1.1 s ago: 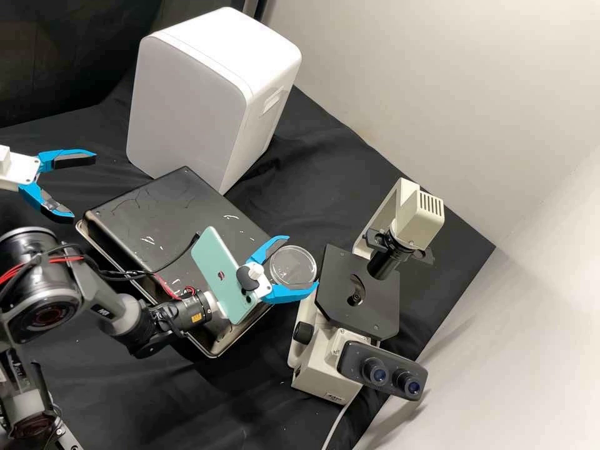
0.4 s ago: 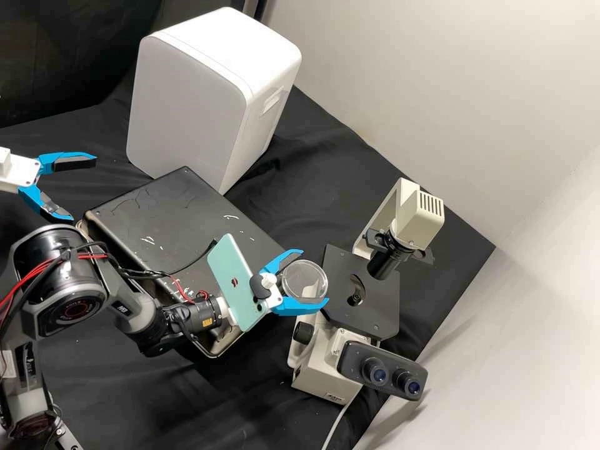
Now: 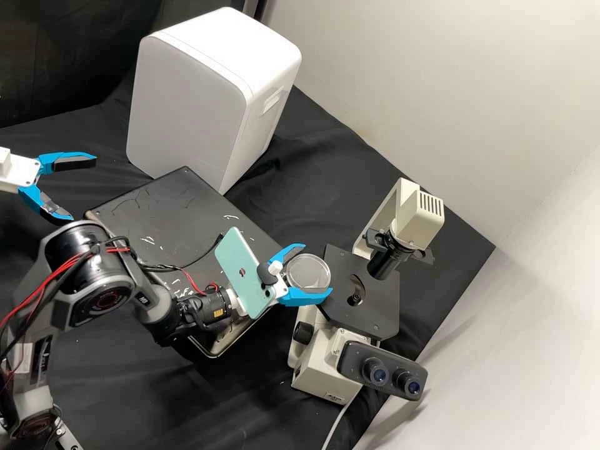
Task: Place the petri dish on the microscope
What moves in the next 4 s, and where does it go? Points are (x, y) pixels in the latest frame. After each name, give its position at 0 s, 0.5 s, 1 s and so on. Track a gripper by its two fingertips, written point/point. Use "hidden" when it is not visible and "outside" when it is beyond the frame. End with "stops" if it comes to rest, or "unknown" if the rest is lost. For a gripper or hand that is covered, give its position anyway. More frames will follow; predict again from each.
clear petri dish: (307, 276) (317, 277) (335, 284) (345, 282) (348, 281) (348, 280) (348, 280) (347, 285) (347, 286)
right gripper: (306, 246)/(332, 290) (315, 247)/(342, 291) (333, 255)/(359, 299) (342, 253)/(369, 296) (344, 253)/(371, 294) (344, 252)/(371, 293) (343, 252)/(371, 292) (339, 249)/(373, 298) (330, 248)/(371, 308)

